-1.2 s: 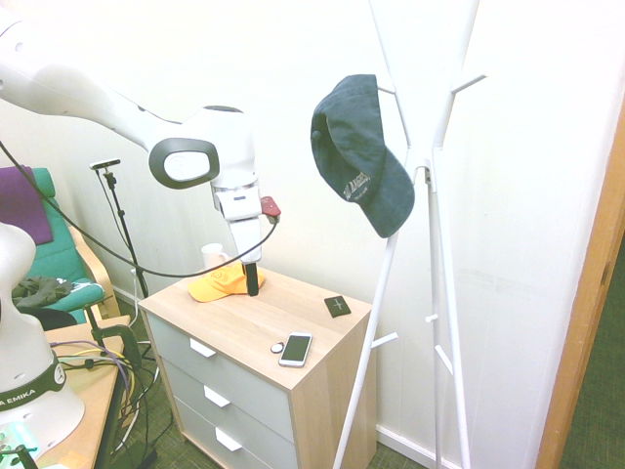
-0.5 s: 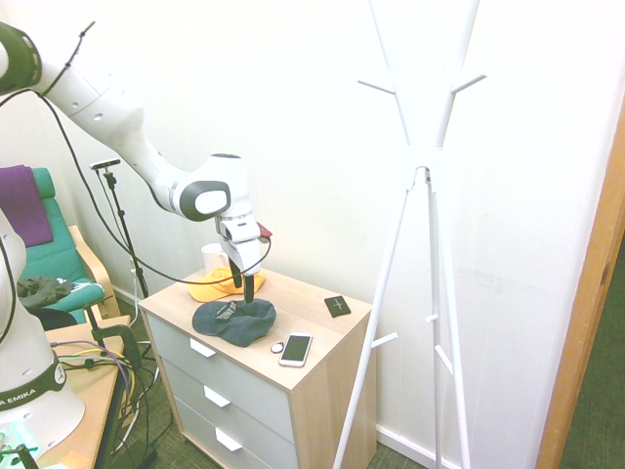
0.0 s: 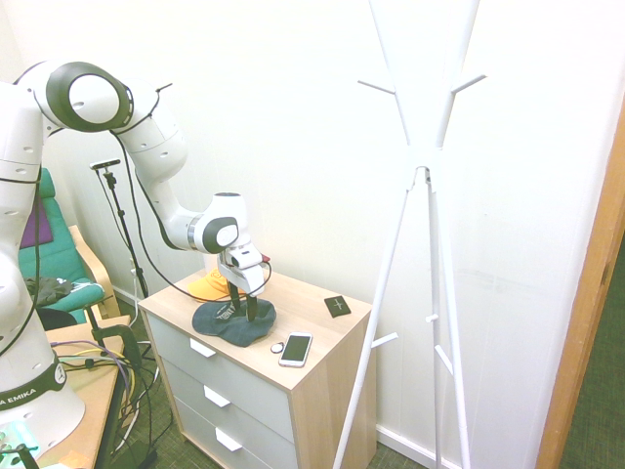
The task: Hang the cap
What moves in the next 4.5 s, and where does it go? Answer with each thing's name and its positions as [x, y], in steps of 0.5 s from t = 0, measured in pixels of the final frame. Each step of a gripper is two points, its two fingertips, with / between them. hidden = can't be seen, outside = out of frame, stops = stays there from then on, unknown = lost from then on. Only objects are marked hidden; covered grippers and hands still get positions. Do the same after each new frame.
dark blue baseball cap: [235, 321] [235, 321] [235, 321] [237, 310] [251, 291] [305, 211] [343, 133] [360, 113] [368, 135] [368, 144]
gripper: [251, 319]/[237, 309] [257, 323]/[243, 315] [255, 322]/[247, 317] [249, 319]/[245, 317] [257, 259]/[256, 259] [297, 172]/[297, 172] [323, 44]/[323, 44] [354, 40]/[354, 40] [350, 75]/[350, 75] [352, 77]/[349, 83]

